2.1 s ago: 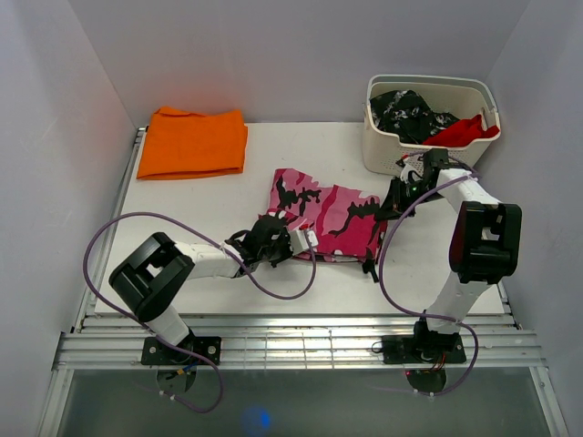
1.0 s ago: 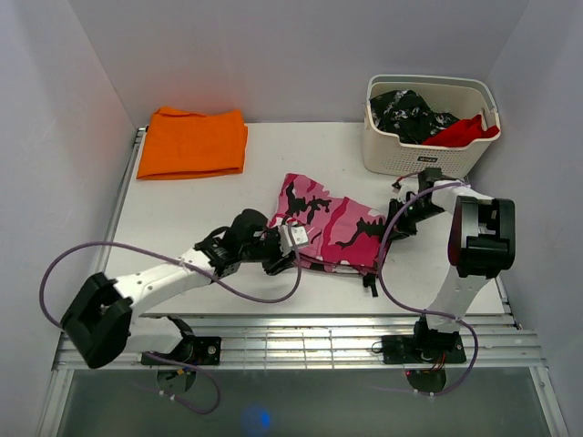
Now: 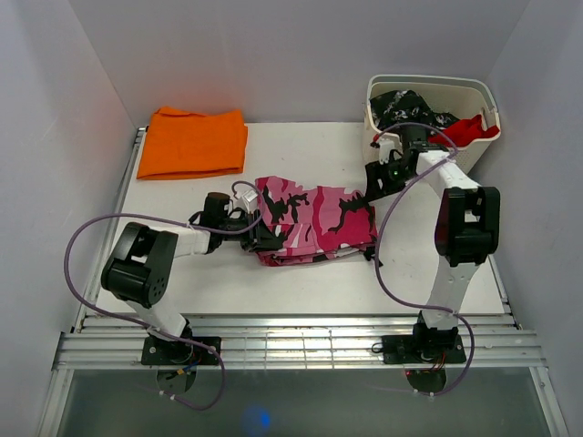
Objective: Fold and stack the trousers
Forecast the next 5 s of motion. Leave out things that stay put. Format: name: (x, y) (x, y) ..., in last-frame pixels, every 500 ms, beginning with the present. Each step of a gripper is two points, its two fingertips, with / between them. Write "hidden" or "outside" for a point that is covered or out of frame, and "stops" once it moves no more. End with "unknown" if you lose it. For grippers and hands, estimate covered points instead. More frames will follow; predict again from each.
robot's left gripper: (278, 248)/(283, 245) (274, 249)/(279, 246) (268, 248)/(271, 244) (269, 201)/(273, 199) (273, 205)/(277, 199) (261, 176)/(273, 180) (319, 230)/(325, 254) (351, 240)/(354, 262) (352, 249)/(353, 262) (354, 247)/(355, 253) (348, 246)/(350, 250)
robot's right gripper: (365, 201)/(379, 196) (345, 231)/(351, 233) (346, 245)/(351, 248) (344, 199)/(353, 198) (341, 214)/(348, 217) (354, 197)/(368, 196) (395, 196)/(417, 197) (395, 226)/(411, 237) (391, 223)/(404, 237) (387, 226)/(397, 243) (374, 229)/(384, 245)

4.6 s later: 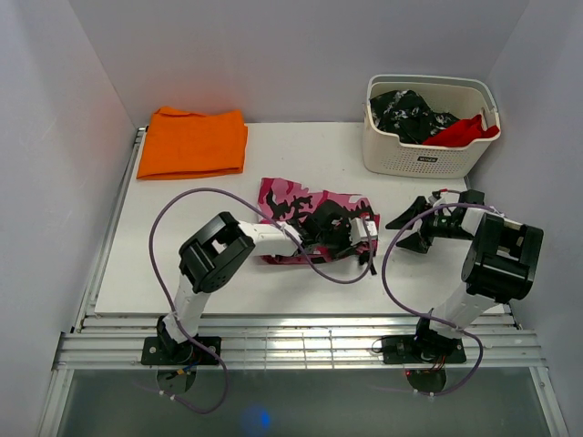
pink camouflage trousers: (314, 223) (311, 222) (309, 221) (307, 220) (307, 220) (305, 220) (302, 220) (298, 218) (295, 217) (291, 214) (283, 206)
robot's left gripper: (353, 247)/(354, 253) (348, 245)/(349, 249) (347, 245)/(349, 248) (348, 241)/(350, 244) (332, 231)/(342, 247) (229, 219)/(248, 211) (242, 255)/(256, 245) (242, 248)/(252, 242) (243, 249)/(253, 242) (234, 246)/(251, 235) (237, 243)/(248, 236)
robot's right gripper: (386, 226)/(396, 243) (373, 229)/(383, 245) (357, 229)/(365, 245) (356, 227)/(362, 243) (359, 236)/(360, 238) (357, 236)/(358, 238) (349, 239)/(350, 240) (337, 233)/(342, 234) (332, 242)/(343, 251) (335, 243)/(337, 244) (329, 237)/(330, 238)

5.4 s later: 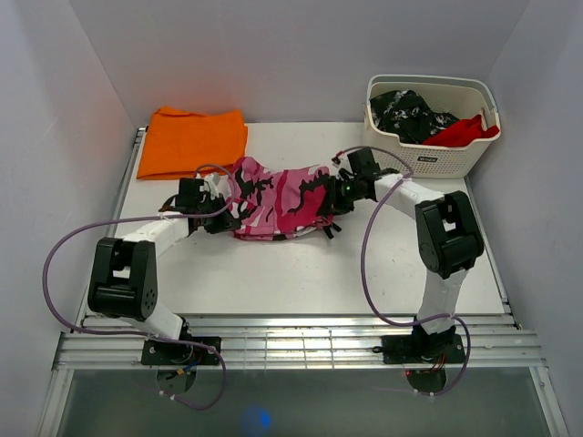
pink camouflage trousers: (278, 200) (241, 137) (203, 109) (186, 129) (187, 141) (188, 138) (187, 140) (183, 142) (181, 143) (185, 148) (189, 153)
folded orange trousers: (193, 144) (193, 144) (193, 144) (193, 144) (193, 144) (193, 144) (192, 145) (186, 148) (185, 149) (188, 152) (190, 156)
robot's left gripper: (237, 226)/(239, 226) (195, 157)/(199, 157) (158, 145)/(162, 144) (141, 164)/(145, 163) (148, 175)/(152, 174) (144, 165)/(147, 165) (138, 166)/(141, 165) (121, 168)/(138, 160) (121, 155)/(141, 153) (161, 161)/(176, 162) (169, 172)/(188, 167)
robot's right gripper: (317, 215)/(319, 215) (276, 139)/(278, 139) (247, 126)/(249, 125) (227, 155)/(229, 154) (229, 159)/(231, 158) (228, 157)/(230, 156) (228, 151)/(249, 141) (255, 134)/(277, 123) (283, 126)/(303, 113) (303, 146)/(322, 136) (318, 153)/(338, 145)

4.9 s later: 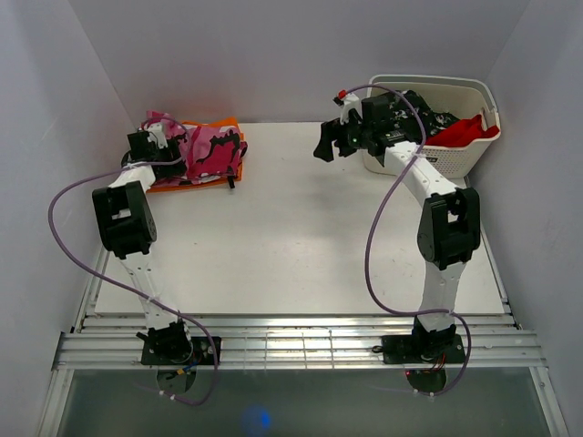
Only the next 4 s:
robot's left gripper: (170, 172)/(187, 169) (159, 139)/(176, 137) (155, 146)/(168, 143) (141, 135)/(162, 130) (138, 102)/(138, 102) (154, 130)/(154, 130) (147, 127)/(151, 126) (129, 106)/(153, 103) (165, 146)/(191, 150)
robot's right gripper: (314, 153)/(334, 145) (328, 151)/(349, 142) (339, 159)/(359, 154) (352, 157)/(374, 150) (360, 161)/(382, 153) (355, 165)/(377, 159) (356, 169)/(377, 164) (365, 161)/(389, 153) (380, 196)/(405, 183)

